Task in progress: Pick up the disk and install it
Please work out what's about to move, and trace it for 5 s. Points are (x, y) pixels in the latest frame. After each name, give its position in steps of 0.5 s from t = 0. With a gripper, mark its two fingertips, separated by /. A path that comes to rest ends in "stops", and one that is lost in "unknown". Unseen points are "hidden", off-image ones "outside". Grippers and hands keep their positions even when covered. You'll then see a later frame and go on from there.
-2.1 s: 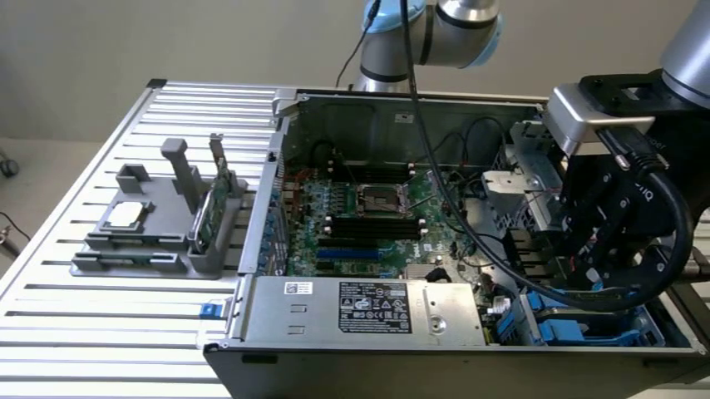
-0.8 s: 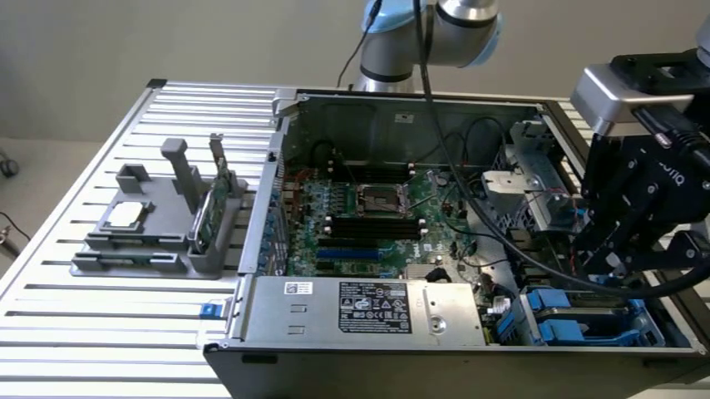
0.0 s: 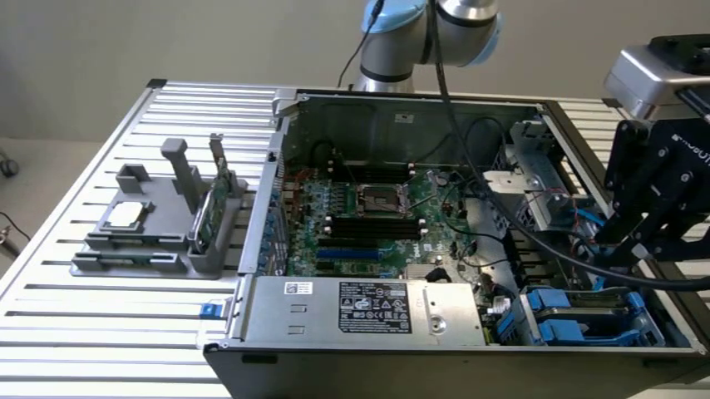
gripper: (604, 246)/(616, 265) (615, 246)/(627, 265) (625, 246)/(638, 266) (624, 248)/(635, 268) (621, 252)/(630, 271) (619, 255)/(625, 274) (617, 258)/(620, 276) stops

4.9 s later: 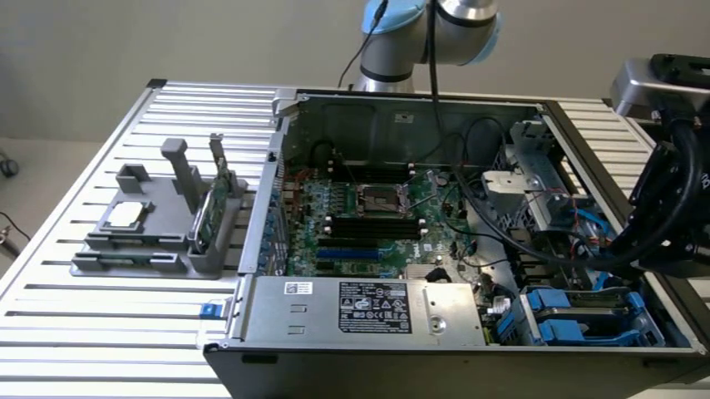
gripper: (617, 258)/(619, 276) (617, 259)/(617, 276) (618, 259)/(616, 275) (618, 260)/(614, 275) (618, 261)/(611, 275) (618, 263)/(609, 275) (618, 264)/(607, 275) (618, 265)/(605, 275) stops

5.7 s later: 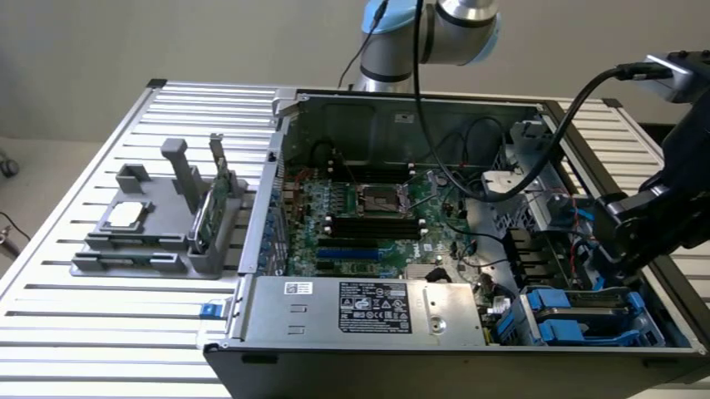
gripper: (619, 269)/(600, 272) (621, 268)/(601, 270) (624, 266)/(603, 267) (627, 264)/(605, 264) (630, 262)/(608, 260) (635, 259)/(611, 256) (643, 258)/(619, 255) (653, 261)/(629, 257) (660, 263)/(636, 259) stops

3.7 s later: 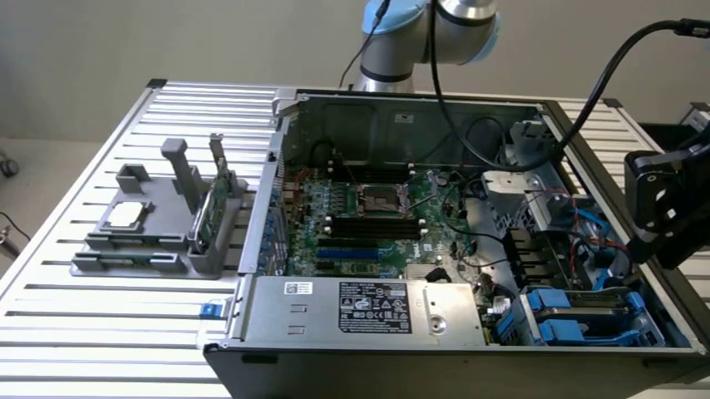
gripper: (657, 262)/(632, 258) (662, 264)/(637, 259) (663, 265)/(637, 259) (661, 266)/(636, 259) (658, 268)/(633, 260) (656, 270)/(631, 261) (654, 273)/(629, 263) (655, 278)/(630, 268) (652, 284)/(627, 273) (648, 288)/(624, 277) (642, 292)/(619, 279)

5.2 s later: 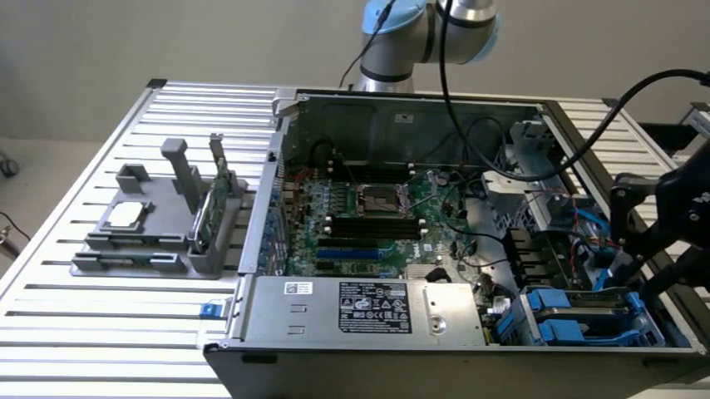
gripper: (640, 293)/(617, 280) (636, 296)/(613, 282) (633, 296)/(612, 280) (631, 294)/(611, 278) (630, 293)/(610, 277) (629, 294)/(609, 277) (625, 293)/(606, 276) (625, 296)/(607, 279) (628, 300)/(610, 282) (626, 296)/(609, 278) (625, 294)/(608, 276)

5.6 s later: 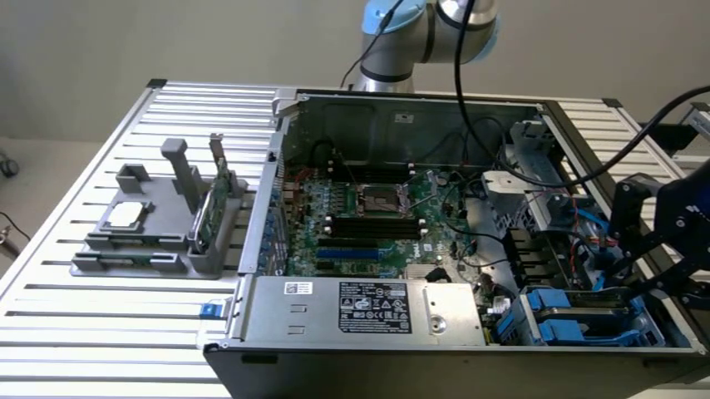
gripper: (626, 293)/(609, 276) (625, 293)/(608, 275) (623, 293)/(606, 275) (622, 293)/(606, 275) (622, 293)/(606, 275) (621, 291)/(605, 273) (621, 291)/(605, 274) (621, 292)/(604, 274) (621, 291)/(604, 274) (617, 287)/(607, 277) (615, 285)/(608, 278)

